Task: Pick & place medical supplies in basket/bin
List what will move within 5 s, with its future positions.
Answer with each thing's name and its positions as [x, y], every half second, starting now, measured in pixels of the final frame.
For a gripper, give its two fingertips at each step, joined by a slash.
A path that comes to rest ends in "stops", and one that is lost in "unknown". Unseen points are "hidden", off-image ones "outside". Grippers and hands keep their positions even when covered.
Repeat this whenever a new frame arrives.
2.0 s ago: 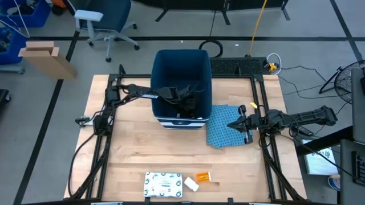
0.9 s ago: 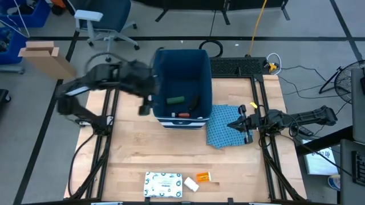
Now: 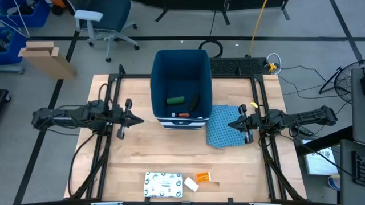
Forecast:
robot's right gripper: [228, 125]/[228, 125] [228, 125]/[228, 125] [229, 128]/[229, 128] [205, 154]/[205, 153] [197, 176]/[194, 164] [199, 184]/[196, 170] [203, 183]/[200, 170] [200, 181]/[198, 171] [198, 179]/[196, 172] [200, 180]/[196, 168] [200, 179]/[197, 169]

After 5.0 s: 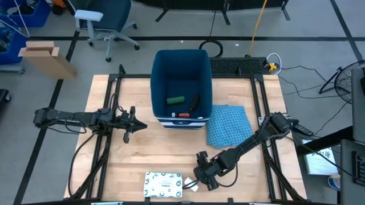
orange pill bottle: hidden hidden hidden [224, 140] [227, 137] [231, 135] [232, 130] [225, 116] [211, 97] [196, 82] [185, 79]
robot's right gripper: [200, 179]/[197, 169] [197, 174]/[195, 167] [202, 169]/[199, 161] [225, 143]/[223, 135] [231, 138]/[229, 131] [232, 137]/[229, 130] [231, 133]/[229, 126] [231, 122]/[231, 115] [216, 100]/[218, 92] [192, 79]/[193, 72] [181, 83]/[182, 76]

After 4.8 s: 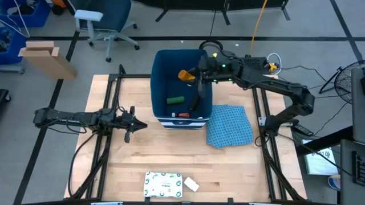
orange pill bottle: [186, 76] [184, 83] [182, 87] [187, 83] [181, 85] [175, 88] [169, 93] [170, 103] [171, 107] stops
robot's right gripper: [184, 80]/[185, 73] [181, 85]/[182, 79] [180, 90]/[180, 83] [184, 86]/[184, 79] [188, 90]/[189, 83] [178, 87]/[178, 80] [168, 94]/[168, 88] [167, 107]/[167, 101] [170, 109]/[169, 104] [170, 109]/[169, 104] [168, 107]/[168, 98]

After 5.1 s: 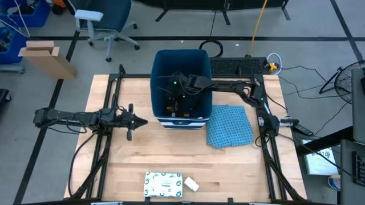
robot's left gripper: [148, 122]/[148, 123] [148, 122]/[148, 123] [148, 123]/[148, 124] [148, 123]/[148, 124] [148, 123]/[148, 124] [148, 123]/[148, 124] [148, 123]/[148, 124] [148, 122]/[148, 123] [148, 123]/[148, 124] [145, 125]/[145, 126] [146, 135]/[146, 135]
robot's right gripper: [167, 105]/[167, 96] [171, 92]/[171, 81] [195, 88]/[195, 80] [223, 100]/[223, 100] [233, 118]/[233, 118] [234, 123]/[234, 123] [232, 123]/[232, 123] [230, 126]/[230, 126] stops

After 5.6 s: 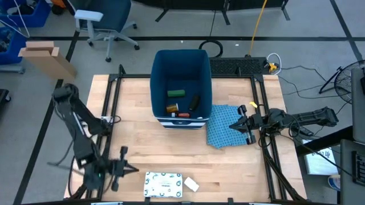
white patterned wipes pack: [163, 184] [163, 184] [163, 184] [164, 184] [164, 185] [155, 184] [139, 170] [138, 165] [133, 157] [130, 142] [132, 116]
robot's left gripper: [139, 170]/[139, 170] [146, 172]/[145, 177] [145, 175]/[142, 185] [151, 179]/[147, 187] [149, 184]/[149, 184] [146, 181]/[146, 181] [138, 157]/[138, 157] [139, 170]/[139, 170] [129, 146]/[129, 146] [123, 133]/[123, 133] [119, 107]/[119, 107]

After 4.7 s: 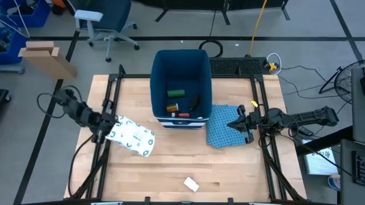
white patterned wipes pack: [131, 136] [133, 102] [168, 89] [182, 70] [187, 71] [190, 77] [192, 83] [191, 86] [191, 89] [193, 91] [194, 91]
robot's left gripper: [121, 125]/[121, 125] [119, 93]/[119, 93] [155, 72]/[155, 72] [177, 51]/[177, 51] [193, 56]/[193, 56] [193, 64]/[193, 64] [193, 70]/[193, 70] [188, 76]/[188, 76] [188, 81]/[188, 81] [189, 83]/[189, 83] [195, 91]/[195, 91]

